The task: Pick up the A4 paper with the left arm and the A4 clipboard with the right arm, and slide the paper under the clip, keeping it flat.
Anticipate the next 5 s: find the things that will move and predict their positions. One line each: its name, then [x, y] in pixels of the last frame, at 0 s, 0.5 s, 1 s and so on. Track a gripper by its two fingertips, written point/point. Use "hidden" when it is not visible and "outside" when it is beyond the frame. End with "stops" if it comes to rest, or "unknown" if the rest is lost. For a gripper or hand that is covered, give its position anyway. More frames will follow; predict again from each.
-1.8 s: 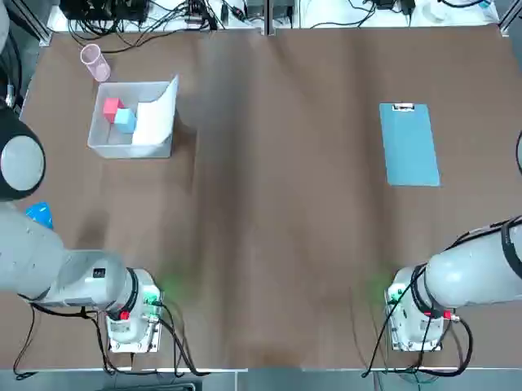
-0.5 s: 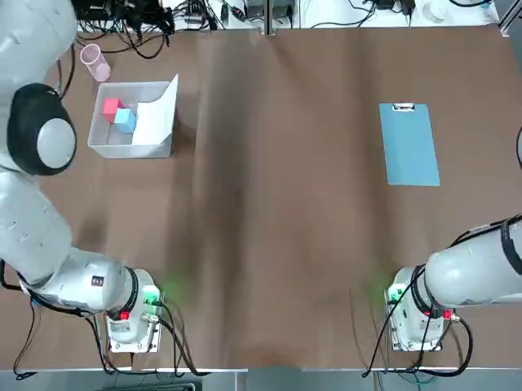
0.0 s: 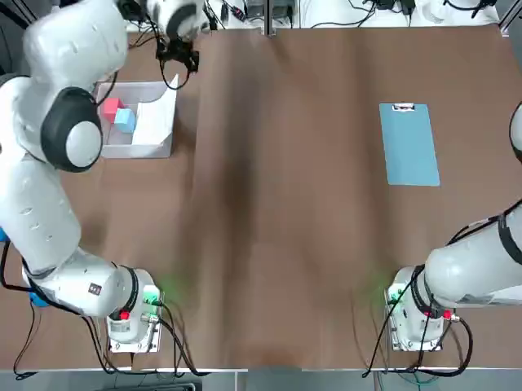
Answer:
white A4 paper sheet: [157, 118] [157, 118] [157, 118] [157, 118] [157, 118] [157, 118] [153, 107] [150, 96] [149, 84] [155, 87] [162, 79]
left gripper: [163, 67]/[193, 73] [166, 88]/[192, 97] [167, 97]/[188, 105] [168, 104]/[184, 111] [170, 106]/[180, 110] [173, 107]/[176, 108] [164, 87]/[167, 88] [155, 67]/[158, 68] [145, 53]/[148, 53] [142, 42]/[145, 42] [147, 40]/[150, 40]
right gripper: outside [426, 26]/[443, 49] [413, 54]/[424, 77] [403, 78]/[409, 101] [401, 87]/[407, 108] [400, 96]/[406, 114] [400, 101]/[405, 114] [400, 106]/[405, 114] [400, 102]/[403, 110] stops

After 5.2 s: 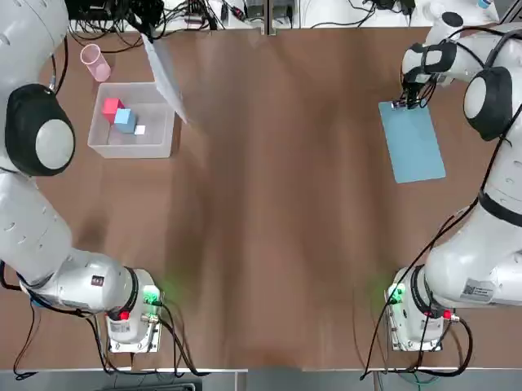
white A4 paper sheet: [164, 75] [170, 57] [172, 57] [170, 55] [166, 51] [170, 48] [176, 45] [182, 42] [191, 45] [195, 47] [198, 49]
blue clipboard: [412, 140] [427, 111] [422, 95] [393, 77] [354, 90] [325, 104] [297, 119] [270, 134] [268, 138] [266, 142] [264, 145]
left gripper: [149, 41]/[153, 40] [153, 31]/[156, 30] [154, 29]/[157, 28] [153, 27]/[157, 26] [149, 23]/[152, 23] [153, 22]/[156, 21] [160, 21]/[163, 20] [166, 20]/[170, 20] [175, 23]/[178, 22] [180, 25]/[183, 24] [183, 27]/[186, 26]
right gripper: [400, 103]/[403, 108] [403, 93]/[406, 98] [398, 71]/[401, 76] [370, 48]/[374, 53] [331, 59]/[334, 64] [306, 71]/[309, 76] [285, 84]/[288, 88] [264, 96]/[268, 101] [264, 100]/[267, 105] [262, 102]/[266, 107] [262, 105]/[265, 109]

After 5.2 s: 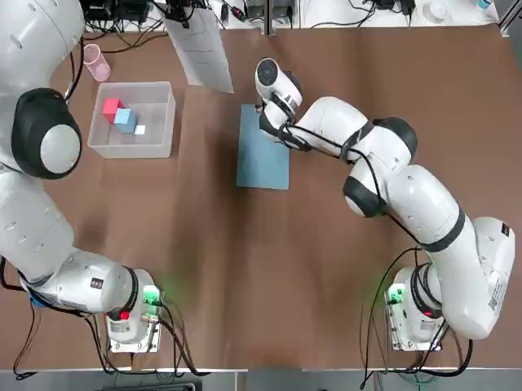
white A4 paper sheet: [200, 50] [200, 50] [201, 49] [209, 47] [233, 48] [251, 70] [268, 91] [270, 116] [268, 134] [265, 135] [262, 130]
left gripper: [184, 28]/[188, 27] [184, 28]/[188, 27] [185, 27]/[188, 26] [194, 25]/[197, 24] [218, 29]/[222, 28] [238, 55]/[241, 54] [258, 81]/[261, 81] [263, 113]/[266, 113] [259, 133]/[262, 134] [256, 134]/[259, 135] [254, 130]/[257, 130]
right gripper: [262, 106]/[265, 111] [261, 99]/[267, 109] [267, 82]/[274, 97] [291, 55]/[297, 71] [325, 29]/[328, 47] outside outside outside outside outside outside

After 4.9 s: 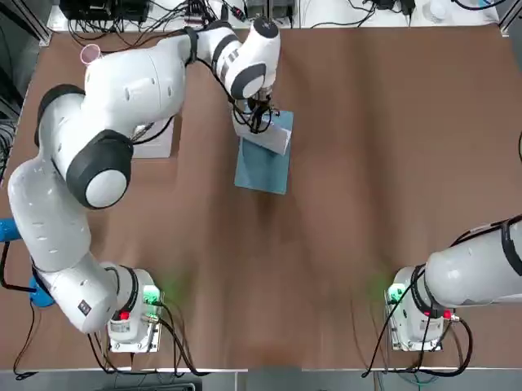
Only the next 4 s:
white A4 paper sheet: [262, 133] [263, 125] [265, 127] [266, 131] [265, 139] [263, 155] stops
left gripper: [254, 132]/[257, 133] [255, 125]/[259, 125] [258, 126]/[261, 126] [258, 128]/[261, 129] [256, 129]/[261, 130] [249, 115]/[254, 117] [223, 79]/[229, 83] [182, 49]/[190, 55] [133, 24]/[142, 29]

